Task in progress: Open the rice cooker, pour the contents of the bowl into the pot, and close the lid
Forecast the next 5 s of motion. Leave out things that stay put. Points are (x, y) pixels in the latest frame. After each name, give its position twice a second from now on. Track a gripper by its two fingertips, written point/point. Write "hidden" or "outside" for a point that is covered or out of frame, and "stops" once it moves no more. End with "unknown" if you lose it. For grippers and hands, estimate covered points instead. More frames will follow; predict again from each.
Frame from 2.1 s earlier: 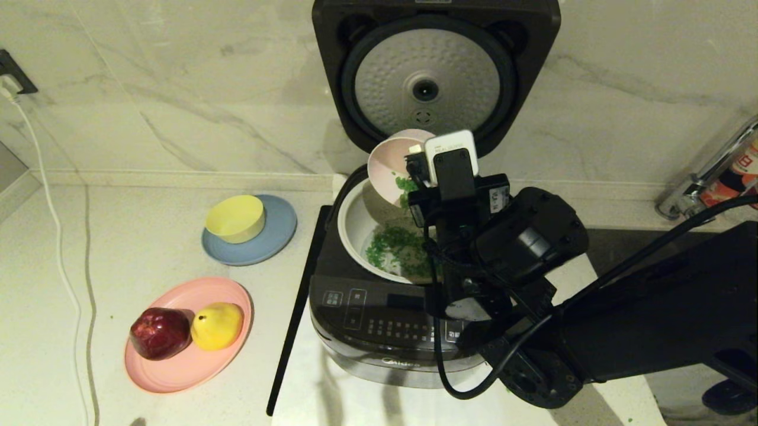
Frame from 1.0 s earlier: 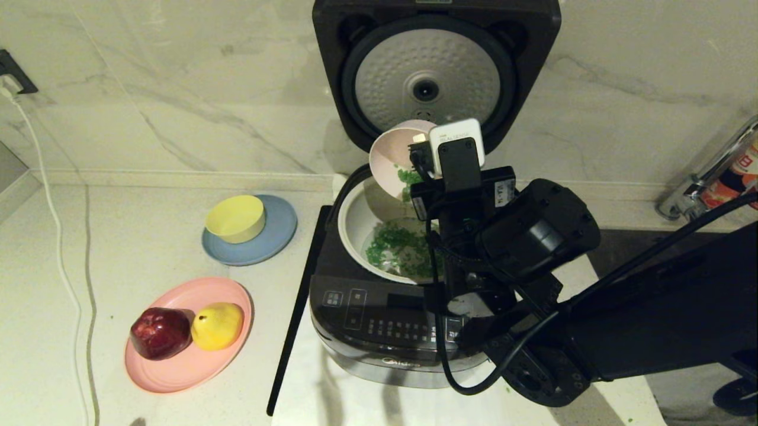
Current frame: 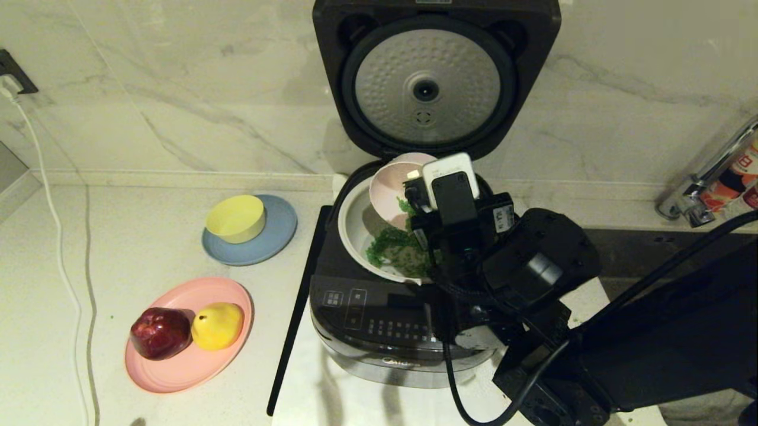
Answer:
pink bowl: (407, 193) (429, 147) (463, 129) (533, 160) (634, 227) (707, 267) (747, 308) (757, 340) hidden hidden hidden
robot's right gripper: (446, 178)/(447, 177) (471, 127)/(473, 127) (502, 112)/(504, 111) (557, 151)/(558, 151) (664, 230)/(666, 231) (732, 285)/(733, 286) outside outside outside outside outside

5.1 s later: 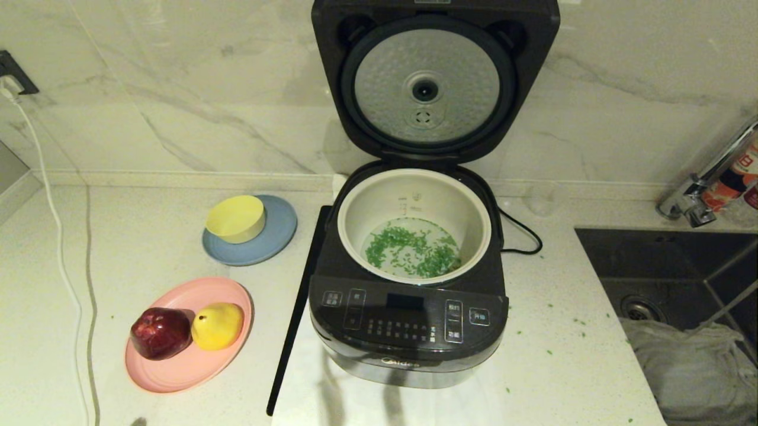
pink bowl: hidden hidden hidden hidden (757, 293) (757, 295) (757, 299) (757, 305) (748, 297) (712, 278) (669, 262)
robot's right gripper: outside outside outside outside outside outside outside outside outside (730, 298)/(731, 299) (679, 276)/(680, 277)

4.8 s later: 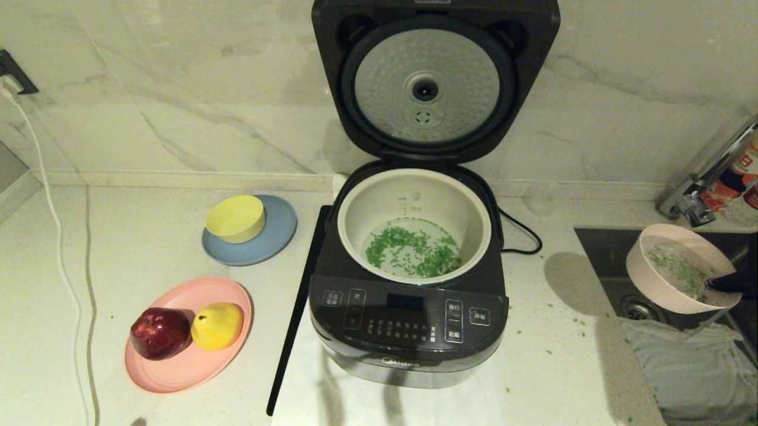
pink bowl: (683, 269) (646, 252) (609, 236) (570, 222) (522, 220) (478, 220) (453, 222) (428, 228) (413, 235) (416, 226) (428, 200)
robot's right gripper: (700, 287)/(701, 288) (655, 266)/(657, 267) (627, 246)/(628, 247) (588, 232)/(589, 232) (544, 226)/(546, 226) (500, 229)/(502, 230) (475, 231)/(476, 231) (455, 237)/(456, 237) (441, 244)/(442, 244) (445, 233)/(446, 233) (461, 198)/(463, 198)

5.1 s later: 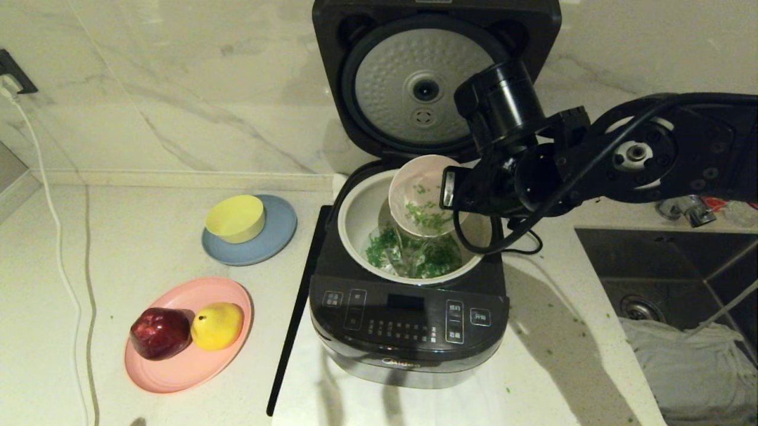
pink bowl: (430, 196) (431, 176) (432, 155) (419, 161) (409, 172) (407, 175) (405, 176) (403, 182) (400, 191) (402, 181) (405, 169)
robot's right gripper: (460, 197)/(461, 197) (456, 185)/(457, 185) (467, 142)/(468, 141) (456, 149)/(458, 148) (445, 162)/(447, 161) (445, 160)/(446, 160) (443, 163)/(444, 162) (439, 167)/(440, 167) (434, 175)/(435, 174) (441, 154)/(442, 154) (437, 165)/(439, 164)

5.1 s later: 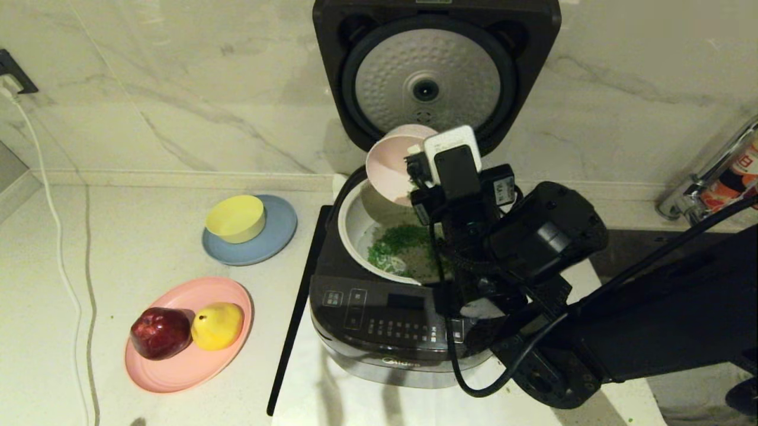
pink bowl: (406, 166) (404, 177) (405, 168) (407, 170) (413, 157) (419, 147) (422, 148) (418, 149) (444, 134) (515, 153) (592, 191)
robot's right gripper: (442, 152)/(444, 151) (441, 157)/(443, 156) (444, 147)/(446, 147) (447, 146)/(448, 145) (447, 145)/(449, 144) (463, 129)/(465, 128) (461, 136)/(462, 136) (453, 146)/(455, 145) (485, 108)/(486, 108) (551, 110)/(553, 109) (630, 192)/(632, 191)

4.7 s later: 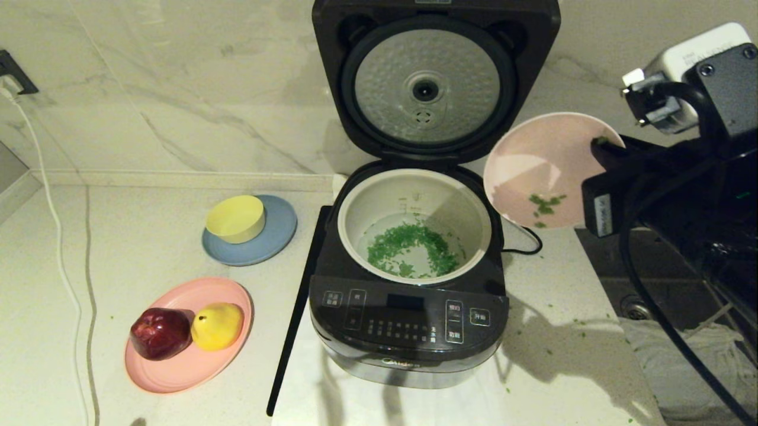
pink bowl: (555, 173) (623, 206) (691, 239) (752, 276) (757, 306) hidden hidden (757, 316) (757, 306) (757, 293) (757, 301)
robot's right gripper: (590, 144)/(592, 143) (657, 226)/(659, 226) (717, 247)/(718, 248) outside outside outside outside outside outside outside outside

